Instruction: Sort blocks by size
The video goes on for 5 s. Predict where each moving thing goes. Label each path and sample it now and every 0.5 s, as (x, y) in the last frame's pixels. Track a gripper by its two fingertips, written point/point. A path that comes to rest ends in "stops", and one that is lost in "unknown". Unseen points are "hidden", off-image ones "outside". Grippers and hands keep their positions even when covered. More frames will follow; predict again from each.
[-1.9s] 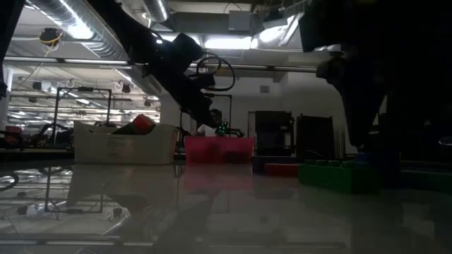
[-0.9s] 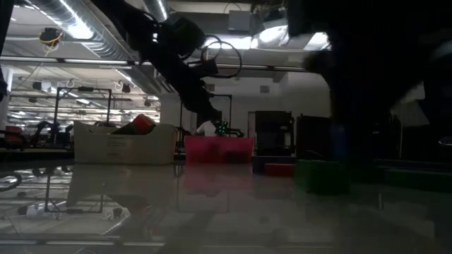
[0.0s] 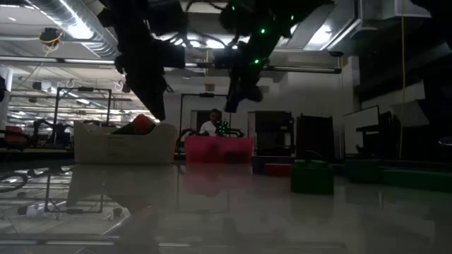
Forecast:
small blue block: (239, 106) (230, 120) hidden hidden hidden hidden hidden hidden hidden hidden hidden
long dark blue block: (276, 165) (276, 165) (276, 165) (276, 165) (276, 165) (264, 161) (207, 97) (174, 69) (155, 100) hidden hidden
robot's left gripper: (161, 119)/(158, 118) (167, 117)/(159, 114) (186, 118)/(179, 115) (188, 118)/(181, 116) (188, 118)/(181, 115) (182, 94)/(176, 87) (149, 56)/(145, 49) (144, 40)/(140, 31) (144, 40)/(140, 31) (141, 46)/(137, 37) (161, 69)/(159, 62)
robot's right gripper: (229, 100)/(228, 96) (226, 122)/(227, 117) (233, 112)/(231, 106) (279, 124)/(263, 122) (290, 148)/(271, 145) (280, 162)/(275, 161) (182, 82)/(183, 78) (183, 71)/(186, 69) (154, 93)/(158, 90) (159, 105)/(164, 102) (190, 57)/(191, 54)

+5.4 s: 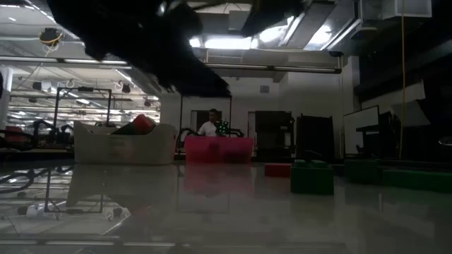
long red block: (283, 170) (283, 170) (283, 170) (269, 156) (197, 132) (140, 117) (123, 118) (111, 125) (99, 132) stops
robot's left gripper: (226, 93)/(224, 88) (279, 142)/(280, 143) (282, 176)/(284, 178) (268, 167)/(269, 167) (188, 115)/(185, 116) (140, 106)/(139, 108) (108, 106)/(110, 109) stops
robot's right gripper: (243, 31)/(242, 29) (261, 39)/(258, 37) (262, 41)/(259, 39) (283, 50)/(278, 50) (320, 47)/(312, 47) (374, 89)/(363, 86) (421, 143)/(408, 140) outside/(432, 147) outside/(441, 149) outside/(451, 150) outside

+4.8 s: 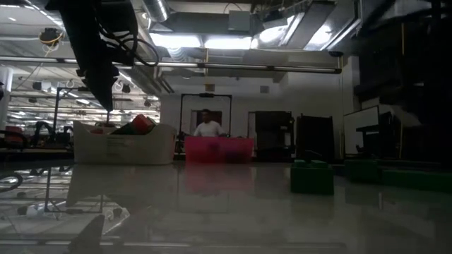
large green block: (312, 177) (312, 177) (312, 177) (312, 177) (312, 177) (312, 177) (312, 177) (311, 177) (278, 175) (214, 171) (208, 171)
small orange block: hidden (448, 158) (346, 131) (248, 109) hidden hidden hidden hidden hidden hidden hidden
robot's left gripper: (107, 106)/(110, 110) (107, 106)/(110, 110) (107, 106)/(111, 110) (113, 105)/(118, 108) (117, 104)/(121, 106) (172, 75)/(173, 70) (236, 68)/(228, 62) (306, 109)/(305, 107) (304, 173)/(301, 181) (221, 139)/(206, 136) (196, 125)/(204, 119)
robot's right gripper: outside outside (366, 133)/(345, 128) (237, 112)/(235, 104) (231, 132)/(231, 123) (237, 103)/(237, 92) (249, 67)/(244, 57) (261, 67)/(253, 61) (276, 67)/(263, 61) (278, 63)/(263, 57) (274, 62)/(261, 56)

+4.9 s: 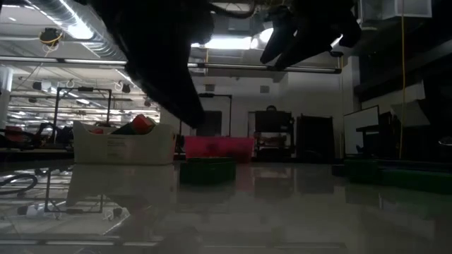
large green block: (208, 171) (208, 171) (202, 168) (198, 166) (195, 135) (156, 98) (131, 103) (112, 118) (101, 127) stops
robot's left gripper: (197, 124)/(201, 119) (212, 146)/(230, 137) (208, 162)/(225, 160) (186, 174)/(198, 178) (197, 145)/(199, 147) (160, 99)/(160, 101) (123, 105)/(124, 108) (107, 117)/(108, 121) (113, 112)/(113, 117) (127, 103)/(130, 106) (126, 86)/(129, 85)
robot's right gripper: (274, 62)/(261, 56) (275, 63)/(262, 57) (275, 63)/(262, 56) (275, 63)/(262, 56) (298, 58)/(274, 59) (324, 74)/(291, 74) (322, 81)/(289, 80) (322, 82)/(289, 81) (348, 93)/(311, 93) (379, 113)/(338, 113) (384, 151)/(342, 145)

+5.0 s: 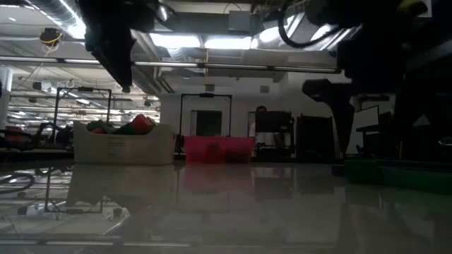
large green block: (364, 171) (356, 171) (346, 171) (338, 171) (338, 171) (340, 171) (310, 158) (286, 134) (277, 119) (278, 107) (277, 94)
robot's left gripper: (126, 86)/(129, 85) (159, 55)/(165, 46) (165, 88)/(171, 83) (164, 97)/(170, 94) (164, 97)/(170, 94) (178, 89)/(185, 83) (203, 90)/(209, 84) (249, 86)/(246, 91) (262, 73)/(255, 82) (262, 74)/(254, 85) (261, 74)/(252, 85)
robot's right gripper: (384, 151)/(342, 145) (377, 162)/(344, 155) (362, 158)/(348, 155) (359, 156)/(337, 151) (363, 158)/(320, 146) (359, 170)/(320, 158) (320, 162)/(302, 154) (285, 134)/(266, 125) (297, 127)/(276, 125) (298, 111)/(278, 119) (292, 89)/(273, 104)

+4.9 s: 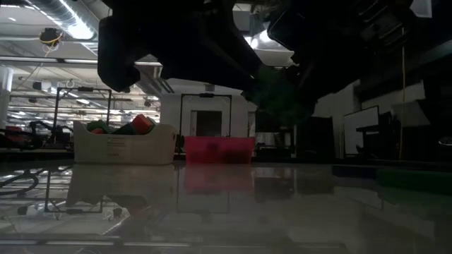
large green block: (278, 95) (274, 92) (266, 91) (263, 85) (264, 74) (259, 73) (257, 73) (255, 72) (214, 70) (146, 77) (121, 98)
robot's left gripper: (261, 74)/(252, 86) (259, 77)/(251, 87) (259, 76)/(253, 84) (259, 79)/(251, 90) (255, 80)/(248, 91) (254, 77)/(248, 87) (258, 68)/(249, 84) (255, 73)/(252, 79) (234, 57)/(233, 59) (141, 81)/(141, 84) (122, 104)/(123, 109)
robot's right gripper: (293, 89)/(273, 104) (284, 88)/(266, 102) (269, 79)/(254, 94) (267, 67)/(253, 87) (273, 50)/(257, 74) (269, 55)/(254, 77) (261, 65)/(249, 85) (263, 62)/(250, 82) (267, 55)/(249, 82) (292, 66)/(269, 82) (327, 92)/(297, 103)

